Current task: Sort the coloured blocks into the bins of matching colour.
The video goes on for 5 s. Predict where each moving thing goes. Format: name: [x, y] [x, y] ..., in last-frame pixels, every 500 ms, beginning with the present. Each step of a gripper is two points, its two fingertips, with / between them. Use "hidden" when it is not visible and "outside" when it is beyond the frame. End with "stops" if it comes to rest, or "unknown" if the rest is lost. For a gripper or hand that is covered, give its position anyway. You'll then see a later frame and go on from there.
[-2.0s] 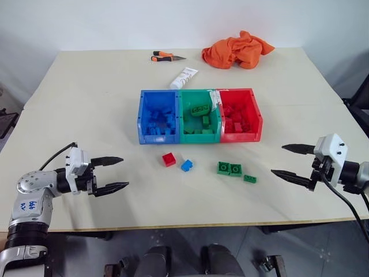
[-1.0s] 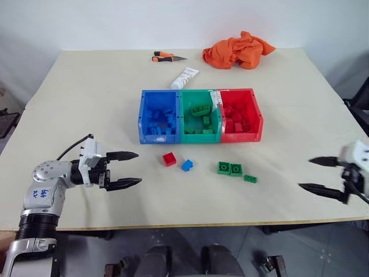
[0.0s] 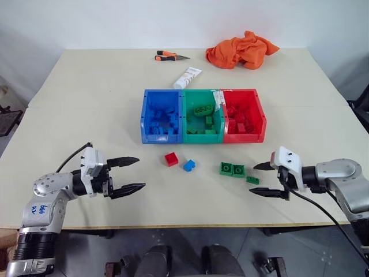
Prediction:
small narrow green block: [253, 180] [252, 179] [239, 160] [208, 115] [205, 125] stops
square green block: [239, 171] [239, 171] [238, 170] [236, 170] [237, 170] [238, 170] [240, 170] [240, 159] [213, 128] [195, 118] [197, 119]
left gripper: [140, 160]/[146, 184] [143, 159]/[149, 183] [146, 156]/[152, 180] [146, 153]/[153, 177] [147, 151]/[154, 175] [144, 149]/[150, 173] [145, 152]/[151, 176] [145, 154]/[151, 179] [145, 153]/[152, 178] [141, 152]/[149, 178] [136, 152]/[142, 177]
right gripper: [253, 168]/[248, 190] [250, 170]/[247, 182] [237, 156]/[235, 162] [208, 109]/[205, 117] [227, 111]/[218, 133] [265, 148]/[259, 171] [245, 159]/[241, 180] [240, 152]/[236, 167] [219, 115]/[213, 133] [213, 94]/[204, 118] [281, 163]/[276, 188]

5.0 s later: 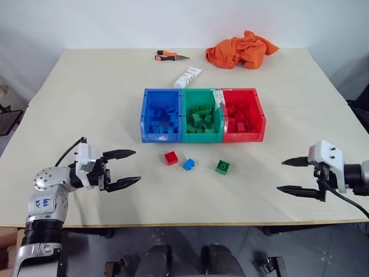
square green block: [223, 167] [225, 168] [221, 158] [213, 117] [205, 115] [198, 114] stops
small blue block: [189, 164] [191, 165] [188, 165] [186, 166] [188, 165] [186, 164] [187, 164] [185, 164] [186, 165] [179, 151] [166, 129]
left gripper: [136, 152]/[142, 177] [140, 149]/[145, 175] [140, 153]/[145, 179] [140, 151]/[147, 178] [142, 150]/[148, 177] [139, 151]/[145, 177] [141, 151]/[146, 178] [140, 157]/[146, 184] [139, 157]/[146, 185] [139, 155]/[147, 182] [138, 152]/[147, 178]
right gripper: [281, 163]/[276, 188] [227, 155]/[220, 178] [218, 151]/[213, 165] [213, 113]/[205, 128] [215, 119]/[210, 142] [264, 149]/[263, 177] [222, 151]/[222, 179] [192, 153]/[192, 179] [183, 159]/[183, 173] [181, 144]/[180, 160] [179, 118]/[176, 140]

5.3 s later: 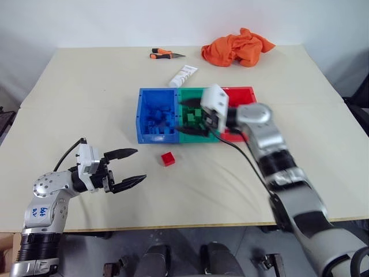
small narrow green block: [202, 125] [204, 126] [206, 126] [208, 126] [212, 126] hidden hidden [209, 126] [208, 126] stops
square green block: [191, 118] [194, 118] [195, 118] [198, 119] [202, 119] hidden hidden [199, 118] [198, 119] stops
square green block: [198, 114] [201, 114] [203, 114] [205, 114] [209, 115] [209, 114] hidden [206, 114] [205, 115] stops
small blue block: [158, 115] [161, 115] [164, 115] [166, 114] [169, 114] [169, 114] [167, 114] [167, 114] [166, 115] stops
square red block: [168, 159] [170, 158] [172, 158] [174, 159] [199, 151] [233, 128] [248, 139] [250, 154] [249, 153] stops
left gripper: [138, 150]/[147, 175] [128, 159]/[141, 178] [148, 154]/[163, 172] [172, 152]/[183, 165] [199, 145]/[208, 156] [232, 119]/[243, 131] [245, 97]/[258, 114] [209, 120]/[219, 139] [172, 146]/[178, 166] [156, 154]/[160, 175] [152, 154]/[157, 176]
right gripper: [178, 103]/[174, 128] [234, 133]/[230, 158] [254, 139]/[249, 163] [260, 140]/[251, 163] [271, 138]/[260, 160] [287, 133]/[269, 153] [288, 126]/[268, 146] [277, 138]/[262, 158] [272, 150]/[258, 168] [265, 149]/[250, 163] [258, 148]/[243, 159]

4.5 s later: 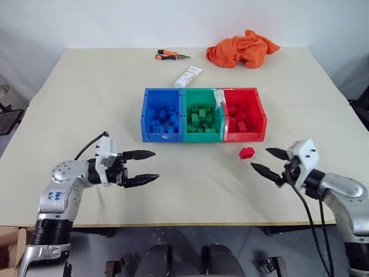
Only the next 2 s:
square red block: [247, 153] [247, 153] [248, 152] [242, 126] [236, 116]
left gripper: [156, 154]/[160, 175] [152, 154]/[157, 176] [148, 154]/[153, 176] [149, 147]/[154, 170] [149, 144]/[154, 167]
right gripper: [265, 149]/[250, 163] [258, 148]/[243, 159] [253, 148]/[239, 155] [253, 108]/[239, 118] [256, 89]/[239, 103]

